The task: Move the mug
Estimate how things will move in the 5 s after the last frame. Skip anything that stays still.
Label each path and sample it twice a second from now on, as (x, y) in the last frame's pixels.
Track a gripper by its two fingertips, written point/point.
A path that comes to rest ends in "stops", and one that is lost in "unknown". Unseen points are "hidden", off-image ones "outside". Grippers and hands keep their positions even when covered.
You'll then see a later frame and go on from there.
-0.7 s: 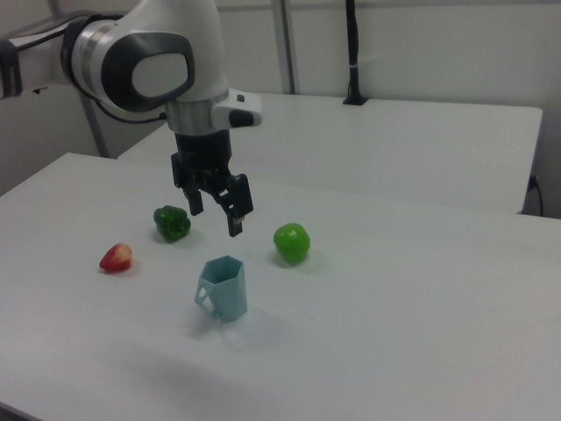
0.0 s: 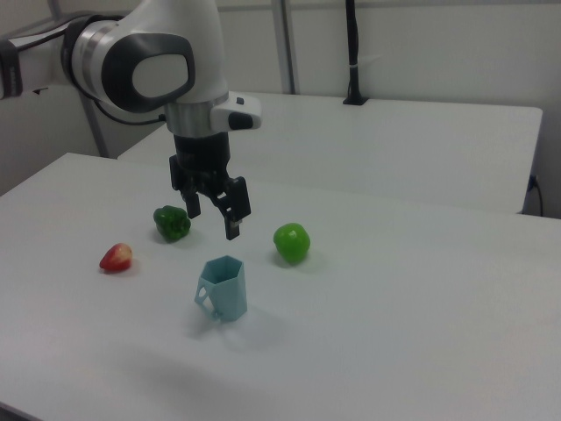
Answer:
light blue hexagonal mug: (223, 288) (223, 288) (223, 288) (223, 288) (223, 288) (223, 288) (222, 287) (224, 283) (229, 276) (234, 268) (265, 269)
gripper: (234, 236)/(198, 217) (224, 253)/(189, 234) (208, 278)/(174, 261) (211, 305)/(178, 289) (215, 311)/(186, 297) (212, 313)/(189, 302) (208, 316)/(192, 309) (208, 309)/(198, 304) (208, 307)/(200, 303) (212, 300)/(205, 297) (231, 283)/(224, 279)

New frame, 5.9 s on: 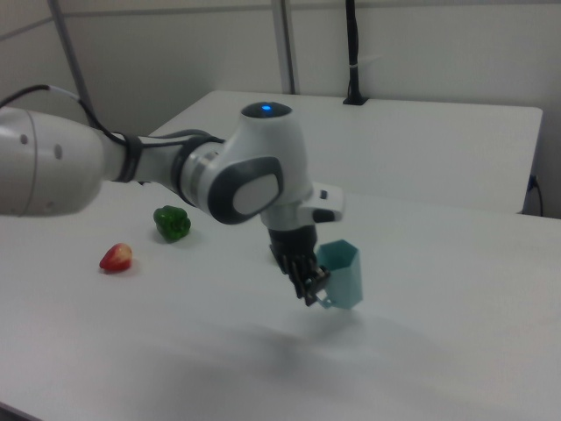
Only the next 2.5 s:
light blue hexagonal mug: (337, 275) (357, 296) (370, 304) stops
gripper: (313, 303)/(305, 297) (340, 335)/(332, 329) (347, 342)/(330, 327) (356, 316)/(324, 291) (298, 253)/(265, 235) (287, 237)/(254, 220)

